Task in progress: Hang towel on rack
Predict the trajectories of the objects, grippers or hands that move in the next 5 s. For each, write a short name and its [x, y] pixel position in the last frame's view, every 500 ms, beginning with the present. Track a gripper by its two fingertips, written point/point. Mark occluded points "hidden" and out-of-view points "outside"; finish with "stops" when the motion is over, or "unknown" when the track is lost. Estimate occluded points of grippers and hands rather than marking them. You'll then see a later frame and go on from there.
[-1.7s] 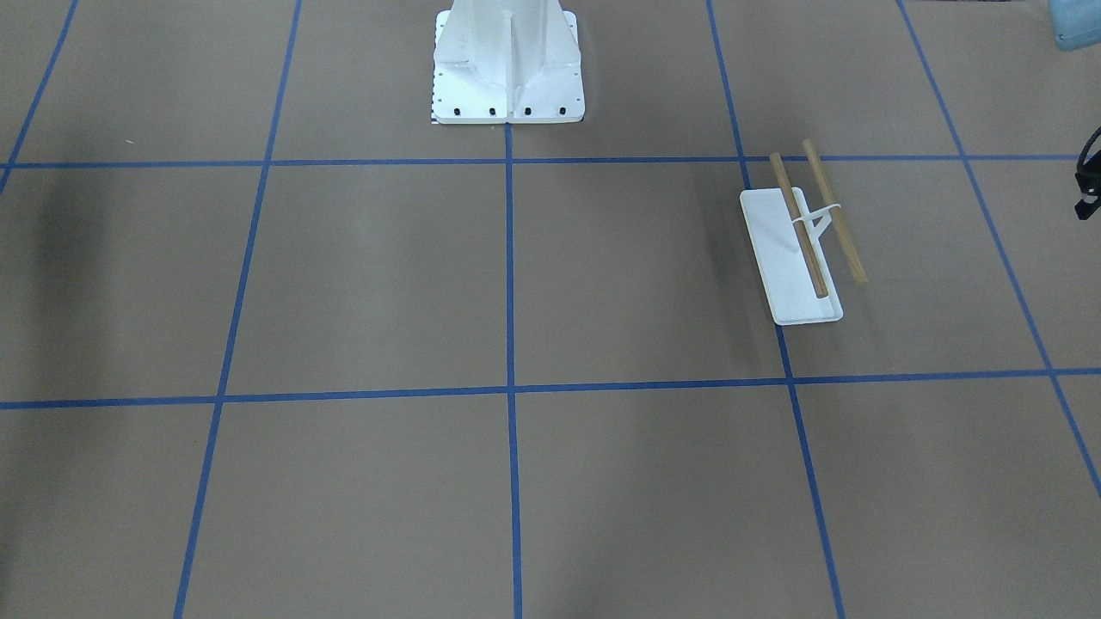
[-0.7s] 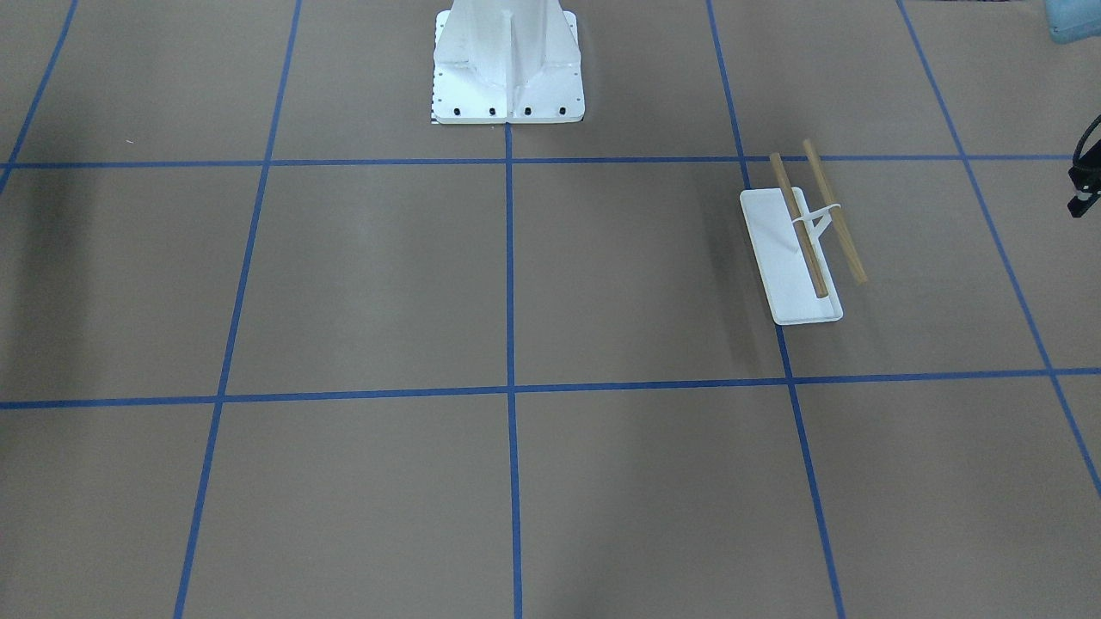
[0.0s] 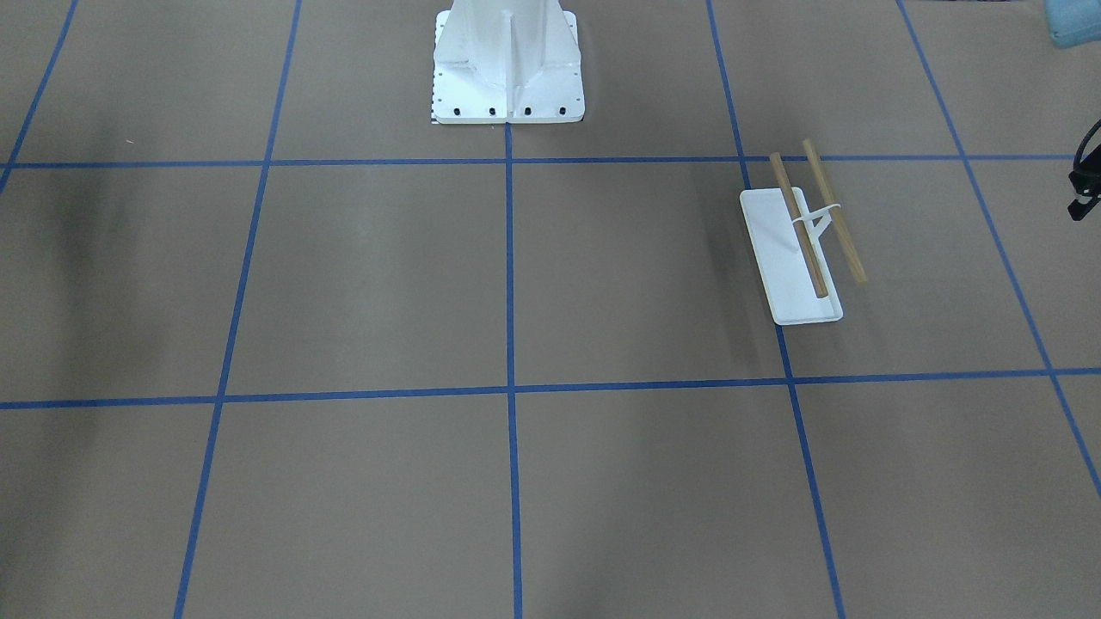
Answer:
blue towel: hidden hidden hidden hidden hidden hidden hidden hidden [3, 368] [66, 342] [140, 311]
robot's left gripper: outside/[1076, 217] outside/[1076, 221] outside/[1072, 224] outside/[1070, 223] outside/[1067, 223] outside/[1062, 224] outside/[1053, 225] [1076, 234]/[1010, 234] [1000, 246]/[941, 248] [932, 255]/[877, 260] [846, 240]/[795, 244]
robot's right gripper: outside outside outside outside outside outside outside outside outside outside [66, 206]/[64, 205]

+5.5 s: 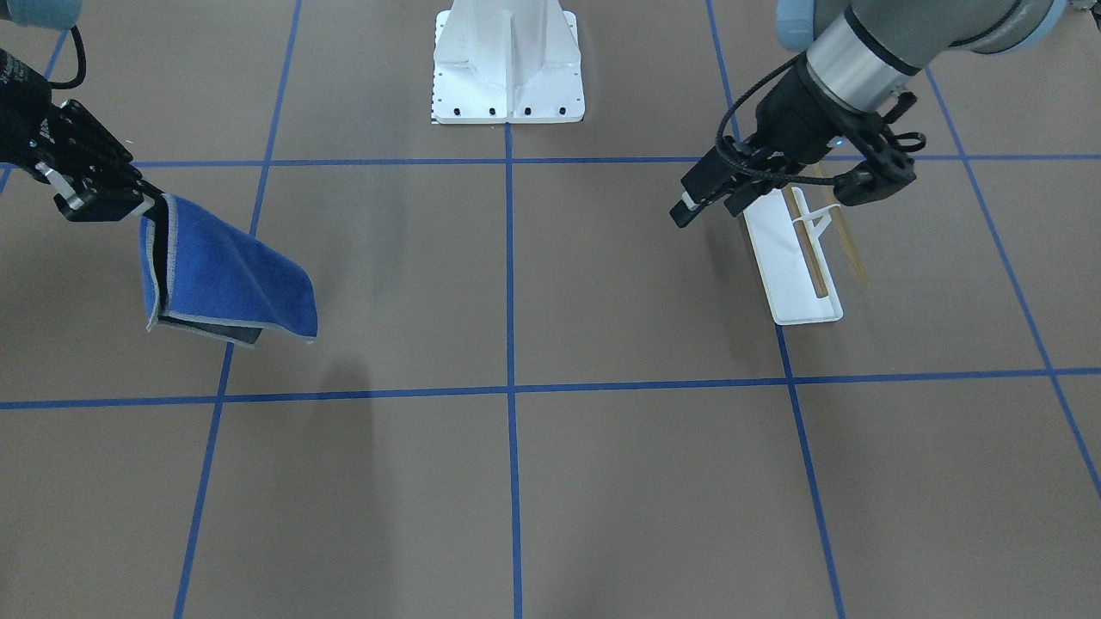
blue towel: [220, 279] [285, 280] [349, 282] [408, 283] [413, 273] [417, 267] [421, 262] [423, 258] [423, 257] [424, 250] [425, 242]
robot's left gripper: [726, 210]/[677, 219] [620, 192]/[577, 210] [549, 187]/[521, 218] [515, 209]/[501, 249] [507, 224]/[507, 268] [506, 244]/[519, 292] [500, 245]/[515, 294] [491, 235]/[504, 284] [485, 226]/[498, 274] [481, 232]/[495, 272] [496, 259]/[497, 261]
robot's right gripper: [169, 214]/[168, 212] [211, 230]/[211, 228] [302, 230]/[302, 229] [385, 221]/[386, 220] [399, 214]/[400, 212] [403, 208]/[404, 207] [411, 202]/[412, 200] [414, 194]/[415, 193] [412, 195]/[413, 193] [413, 179]/[414, 177] [408, 178]/[409, 176]

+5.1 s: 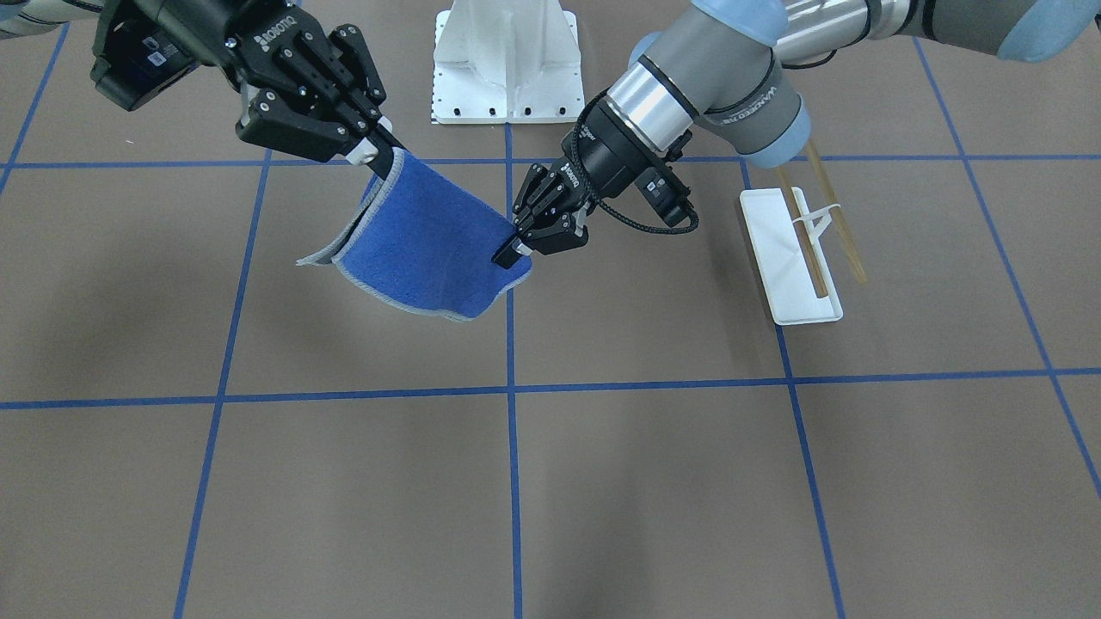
blue towel: [425, 241] [500, 268] [564, 296] [618, 326] [664, 325] [701, 294] [738, 264] [769, 245] [796, 236] [822, 227] [825, 224]
robot's left gripper: [499, 260]/[499, 261] [508, 266]/[508, 266] [570, 281]/[570, 281] [657, 316]/[656, 315] [670, 288]/[668, 287] [751, 246]/[749, 245] [777, 228]/[776, 228] [825, 211]/[824, 210] [882, 208]/[880, 207] [900, 215]/[900, 215] [906, 222]/[905, 222]
robot's right gripper: [406, 180]/[409, 176] [368, 208]/[401, 159] [337, 229]/[375, 170] [343, 220]/[357, 180] [341, 217]/[328, 199] [342, 225]/[329, 208] [343, 229]/[331, 213] [330, 237]/[321, 221] [325, 244]/[317, 228] stops

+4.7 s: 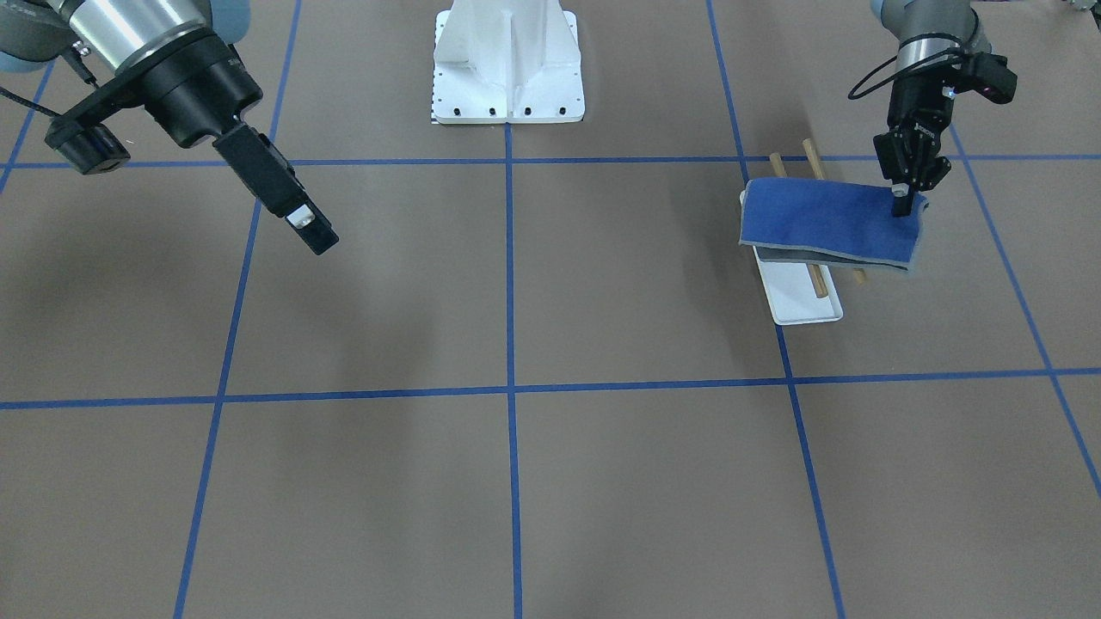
blue towel: [831, 224] [823, 224] [815, 225] stops
robot's left gripper: [903, 218]/[902, 218] [907, 223]/[906, 223] [920, 229]/[904, 222] [934, 226]/[893, 208] [955, 265]/[911, 252] [1046, 349]/[988, 351] outside/[1091, 376] outside outside outside outside
robot's right gripper: [328, 250]/[321, 234] [329, 249]/[322, 234] [329, 248]/[322, 233] [325, 250]/[319, 234] [270, 277]/[253, 263] [138, 348]/[102, 334] outside outside outside outside outside

